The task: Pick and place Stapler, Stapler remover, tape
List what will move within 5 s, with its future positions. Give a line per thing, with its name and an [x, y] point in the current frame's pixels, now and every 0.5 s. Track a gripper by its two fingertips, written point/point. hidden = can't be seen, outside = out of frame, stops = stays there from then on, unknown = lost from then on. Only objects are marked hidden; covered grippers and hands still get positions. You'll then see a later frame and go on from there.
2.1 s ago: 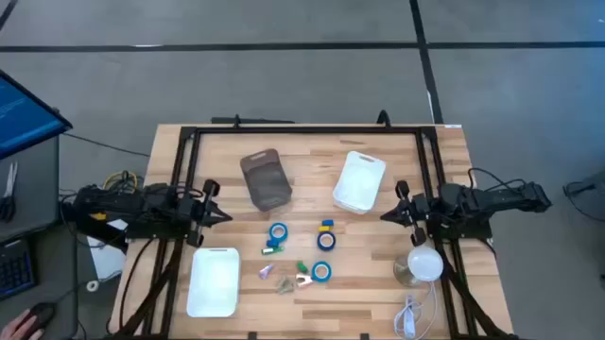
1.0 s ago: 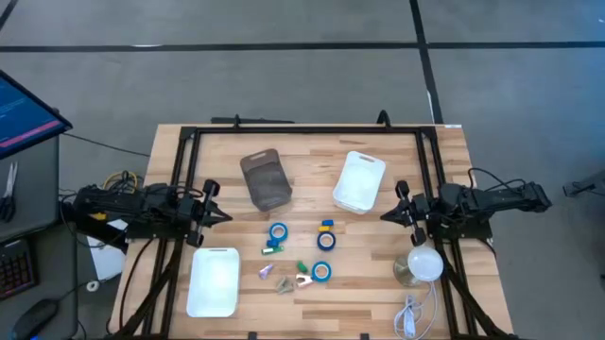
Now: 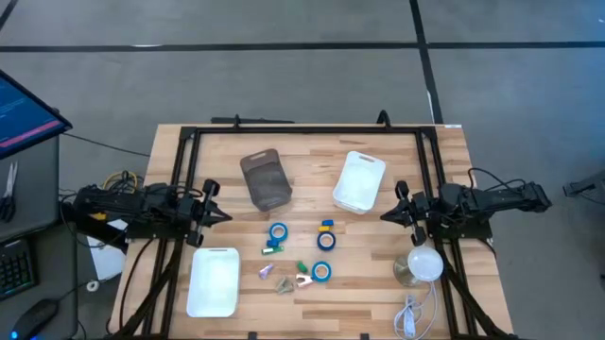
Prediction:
robot's left gripper: [232, 219]/[232, 219] [232, 219]/[232, 219] [232, 219]/[232, 219] [231, 217]/[231, 217] [239, 204]/[239, 204] [259, 206]/[259, 206] [270, 208]/[270, 208] [276, 225]/[276, 225] [277, 223]/[277, 223] [282, 224]/[280, 231] [285, 223]/[282, 230]
robot's right gripper: [381, 217]/[381, 217] [381, 217]/[381, 217] [381, 217]/[381, 217] [382, 215]/[382, 215] [384, 197]/[384, 197] [367, 196]/[367, 196] [361, 194]/[361, 194] [363, 188]/[363, 188] stops

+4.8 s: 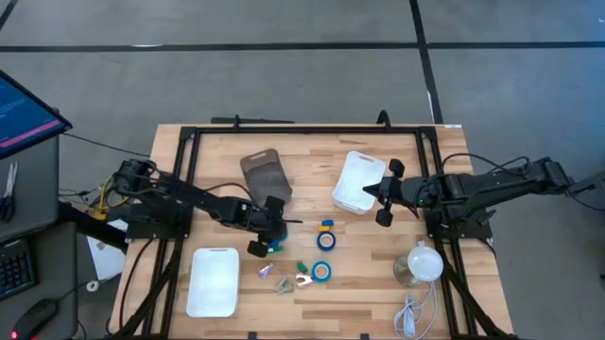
light blue tape roll: [278, 231] [280, 230] [280, 230] [281, 230] [283, 225] [279, 226] [254, 249] [230, 269] [223, 272] stops
robot's left gripper: [283, 226]/[280, 233] [288, 219]/[286, 226] [287, 217]/[285, 224] [285, 222]/[283, 229] [285, 223]/[285, 224] [285, 213]/[285, 214] [257, 237]/[257, 239] [228, 266]/[229, 267] [219, 269]/[219, 269] [218, 266]/[220, 271] [217, 263]/[220, 270]

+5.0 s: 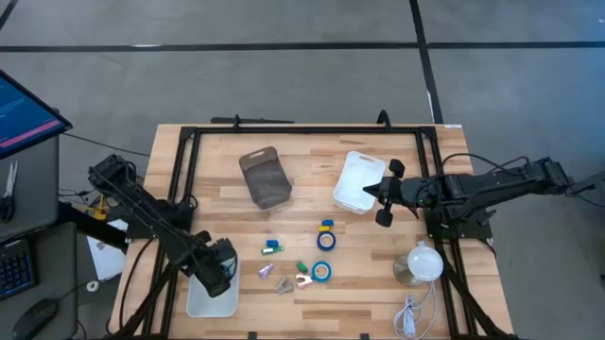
small blue stapler: [272, 243] [272, 243] [272, 243] [272, 243] [272, 243] [272, 243] [272, 243] [272, 243] [272, 243] [271, 218] [269, 194]
robot's left gripper: [217, 263]/[220, 270] [232, 240]/[232, 241] [263, 226]/[263, 226] [275, 234]/[275, 235] [274, 236]/[273, 243] [274, 235]/[272, 245] [275, 236]/[273, 246] [275, 239]/[273, 249] [274, 242]/[273, 245] [278, 230]/[277, 233] [272, 176]/[273, 180]

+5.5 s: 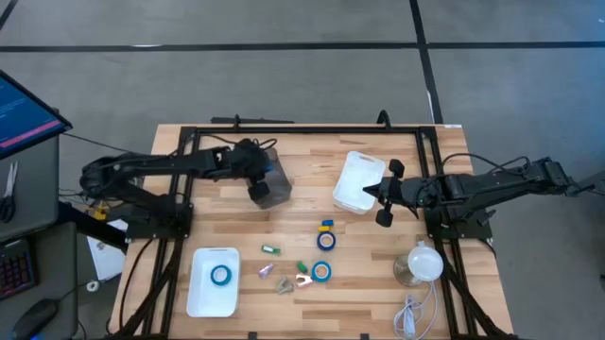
robot's left gripper: [267, 168]/[268, 171] [267, 178]/[267, 182] [267, 177]/[269, 182] [268, 177]/[269, 181] [273, 183]/[273, 183] [260, 203]/[260, 203] [258, 233]/[258, 233] [270, 250]/[270, 250] [272, 267]/[272, 267] [264, 272]/[264, 272] [268, 258]/[271, 263]

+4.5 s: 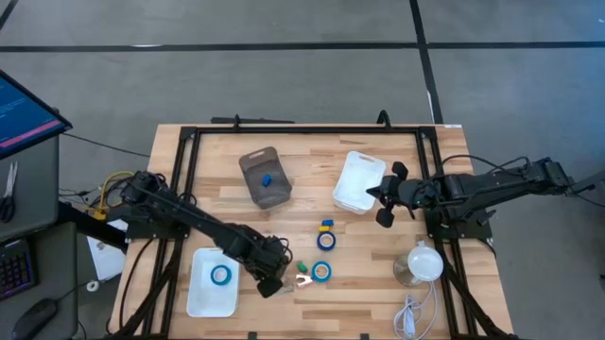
robot's left gripper: [264, 272]/[264, 272] [268, 258]/[271, 263] [262, 258]/[266, 265] [264, 264]/[268, 270] [259, 268]/[264, 274] [262, 271]/[262, 272] [275, 259]/[276, 260] [305, 218]/[306, 220] [332, 185]/[332, 186] [319, 173]/[319, 174] [297, 178]/[297, 179]
robot's right gripper: [367, 191]/[367, 191] [367, 191]/[367, 191] [368, 191]/[368, 191] [368, 191]/[368, 191] [368, 191]/[368, 191] [368, 191]/[368, 191] [368, 191]/[368, 191] [369, 185]/[369, 185] [365, 183]/[365, 183] [347, 182]/[347, 182] [326, 181]/[326, 181]

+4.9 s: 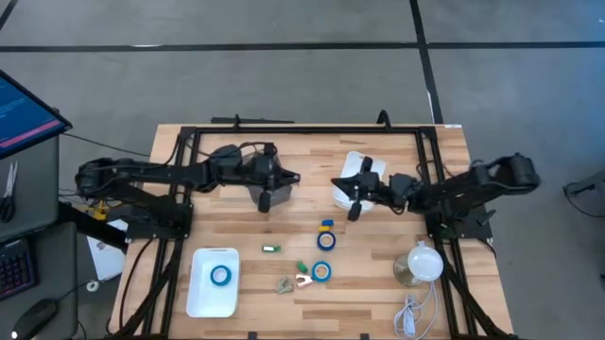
purple staple remover: [296, 178] [293, 178] [292, 179] [292, 179] [292, 179] [292, 178] [292, 178] [294, 181] [299, 194] [301, 213] [302, 215]
robot's right gripper: [331, 180]/[331, 180] [309, 181]/[309, 181] [300, 187]/[301, 179] [298, 188]/[300, 176] [298, 187]/[299, 176] [295, 187]/[297, 177] [296, 186]/[297, 179] [296, 180]/[296, 179] [296, 180]/[296, 180] [300, 191]/[300, 191] [310, 209]/[310, 208]

